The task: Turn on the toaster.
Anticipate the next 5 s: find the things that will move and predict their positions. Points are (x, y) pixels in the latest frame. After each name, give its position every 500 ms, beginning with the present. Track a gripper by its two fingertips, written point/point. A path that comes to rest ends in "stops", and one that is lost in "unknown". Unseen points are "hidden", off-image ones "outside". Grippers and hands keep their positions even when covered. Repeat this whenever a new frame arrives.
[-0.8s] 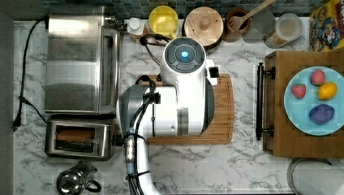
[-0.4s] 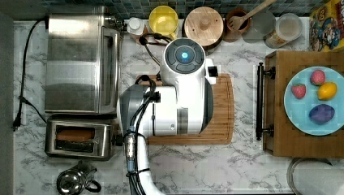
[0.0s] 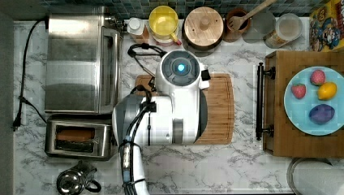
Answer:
gripper: (170, 96)/(166, 94) (153, 110)/(148, 108) (137, 131)/(132, 129) (130, 140)/(125, 139) (124, 138)/(119, 138) (123, 139)/(119, 139) (124, 140)/(120, 139) (127, 138)/(123, 137) (128, 135)/(123, 135) stops

